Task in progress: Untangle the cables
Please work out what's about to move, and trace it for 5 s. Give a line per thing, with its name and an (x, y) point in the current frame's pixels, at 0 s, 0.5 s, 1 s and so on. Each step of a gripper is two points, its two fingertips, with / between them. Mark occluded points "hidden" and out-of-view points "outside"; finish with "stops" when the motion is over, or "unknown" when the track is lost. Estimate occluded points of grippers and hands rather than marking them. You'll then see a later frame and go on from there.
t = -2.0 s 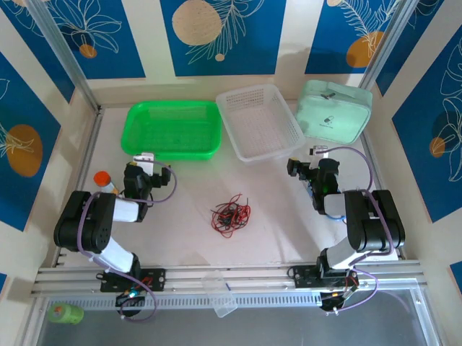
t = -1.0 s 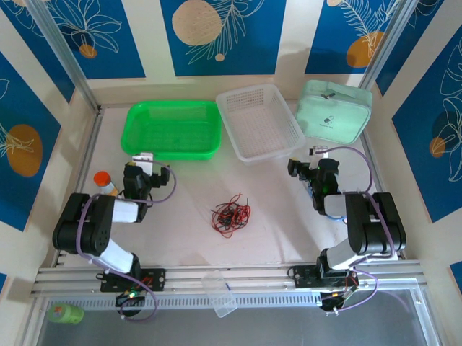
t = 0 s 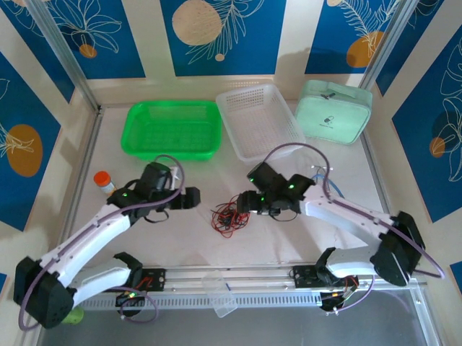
black cable: (229, 214) (229, 214) (232, 212) (235, 208) (229, 202) (224, 200) (222, 202) (220, 203) (217, 206) stops
robot's left gripper: (176, 198)/(197, 196) (210, 214)/(228, 224) (219, 206)/(232, 214) (229, 204)/(230, 204) (220, 203)/(221, 203) (201, 187)/(217, 188) (207, 189)/(224, 195) (218, 199)/(222, 200) (203, 202)/(207, 202) (193, 206)/(205, 206) (188, 186)/(207, 188)
robot's right gripper: (243, 206)/(261, 207) (240, 213)/(255, 216) (246, 215)/(253, 218) (255, 217)/(256, 218) (252, 222)/(259, 227) (251, 217)/(271, 226) (234, 204)/(252, 214) (238, 208)/(243, 211) (240, 206)/(241, 207) (245, 213)/(248, 214) (246, 201)/(264, 205)

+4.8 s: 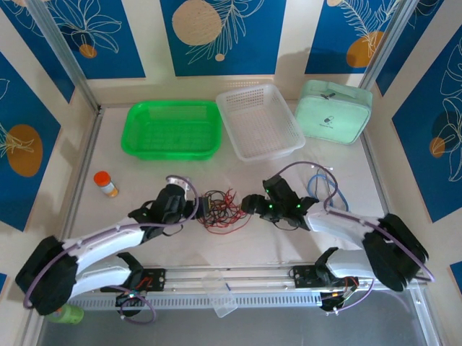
red cable: (223, 216) (223, 216) (222, 216) (223, 213) (234, 213) (240, 213) (240, 213) (240, 212) (238, 210) stops
black cable: (215, 209) (215, 209) (215, 210) (215, 210) (226, 210) (232, 209) (233, 209) (233, 208) (230, 205) stops
robot's left gripper: (188, 201)/(205, 201) (195, 190)/(212, 193) (198, 205)/(205, 206) (184, 208)/(192, 207) (175, 202)/(187, 201) (181, 186)/(198, 187) (212, 203)/(229, 209) (203, 198)/(219, 201) (173, 200)/(190, 199) (165, 196)/(185, 194) (193, 186)/(213, 191)
robot's right gripper: (244, 206)/(259, 211) (232, 204)/(252, 204) (231, 210)/(242, 211) (249, 210)/(250, 211) (259, 207)/(263, 209) (248, 195)/(263, 199) (247, 208)/(260, 209) (253, 207)/(262, 208) (265, 207)/(266, 207) (261, 199)/(272, 203) (252, 197)/(271, 202)

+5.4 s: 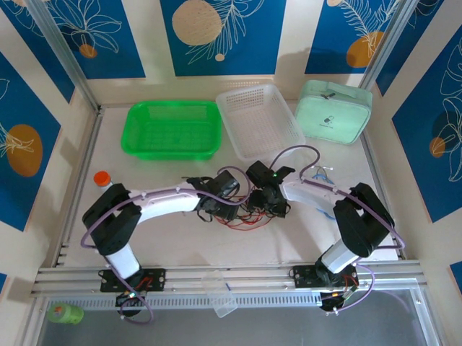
red cable: (237, 208) (235, 208) (232, 206) (221, 208) (221, 208) (221, 208) (222, 208) (220, 208) stops
black cable: (227, 203) (227, 203) (227, 203) (217, 204) (218, 204) (218, 204) (218, 204) (217, 206) stops
robot's left gripper: (212, 204)/(230, 211) (205, 202)/(225, 206) (180, 201)/(200, 202) (164, 204)/(185, 204) (176, 188)/(198, 189) (199, 196)/(219, 200) (186, 202)/(205, 204) (182, 201)/(202, 201) (168, 204)/(188, 203) (166, 195)/(188, 195) (168, 206)/(189, 207)
robot's right gripper: (256, 208)/(276, 212) (262, 210)/(278, 215) (274, 210)/(275, 211) (270, 208)/(279, 211) (242, 198)/(250, 198) (243, 207)/(246, 207) (250, 206)/(251, 206) (267, 204)/(267, 204) (267, 209)/(270, 211) (252, 203)/(269, 207) (244, 212)/(267, 212)

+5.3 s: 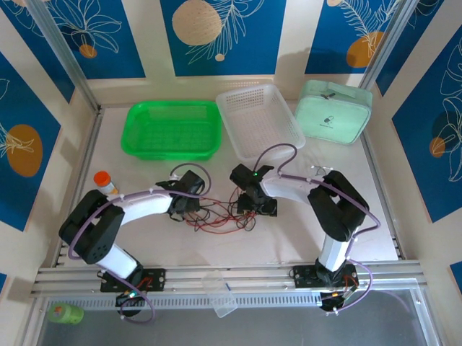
black cable: (216, 208) (223, 205) (223, 205) (223, 205) (225, 202) stops
robot's left gripper: (169, 206)/(190, 204) (169, 206)/(190, 203) (169, 204)/(189, 201) (169, 204)/(189, 201) (167, 203)/(186, 198) (167, 203)/(186, 198) (169, 188)/(191, 187) (180, 206)/(201, 207) (168, 205)/(188, 200) (168, 204)/(187, 198) (171, 190)/(193, 188)
robot's right gripper: (248, 211)/(270, 212) (271, 206)/(292, 211) (287, 203)/(307, 211) (261, 208)/(281, 214) (281, 207)/(299, 216) (291, 207)/(302, 214) (268, 203)/(278, 208) (267, 205)/(274, 208) (284, 207)/(290, 210) (284, 210)/(292, 215) (263, 202)/(273, 206)

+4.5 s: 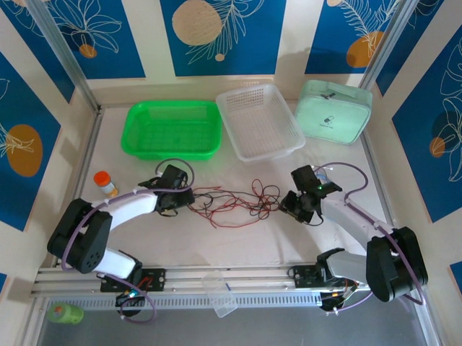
red cable: (219, 203) (219, 203) (219, 203) (218, 203) (214, 203) (207, 203) (201, 203) stops
robot's left gripper: (168, 204)/(187, 198) (171, 190)/(193, 188) (202, 194)/(222, 199) (220, 194)/(236, 205) (216, 198)/(216, 198) (211, 199)/(212, 200) (193, 194)/(208, 200) (191, 187)/(206, 192) (186, 196)/(200, 198) (175, 197)/(188, 197) (175, 197)/(188, 197)
robot's right gripper: (284, 210)/(292, 215) (264, 201)/(273, 206) (255, 200)/(265, 204) (268, 201)/(280, 208) (275, 208)/(277, 209) (274, 209)/(275, 210) (274, 217)/(287, 223) (250, 195)/(263, 197) (250, 199)/(261, 200) (281, 212)/(289, 214) (259, 198)/(269, 198)

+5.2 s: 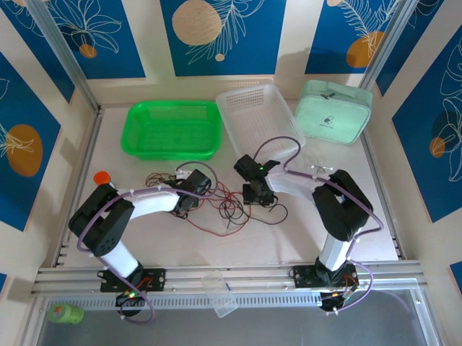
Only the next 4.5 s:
red cable: (203, 201) (211, 202) (216, 203) (216, 203) (216, 203) (220, 204) (224, 204) (223, 203) stops
black cable: (219, 202) (220, 202) (221, 203) (221, 203) (221, 203) (228, 201) (237, 200) (238, 199) (235, 197) (234, 197)
robot's left gripper: (175, 197)/(188, 197) (178, 197)/(185, 197) (178, 197)/(185, 197) (177, 198)/(184, 198) (177, 199)/(184, 198) (177, 199)/(184, 198) (176, 199)/(184, 198) (163, 202)/(179, 201) (155, 197)/(174, 195) (163, 182)/(177, 179)
robot's right gripper: (251, 201)/(261, 201) (265, 205)/(266, 205) (288, 211)/(294, 212) (250, 207)/(265, 208) (236, 215)/(250, 215) (251, 213)/(255, 213) (289, 209)/(289, 209) (288, 204)/(289, 205) (265, 198)/(283, 198) (218, 192)/(234, 192)

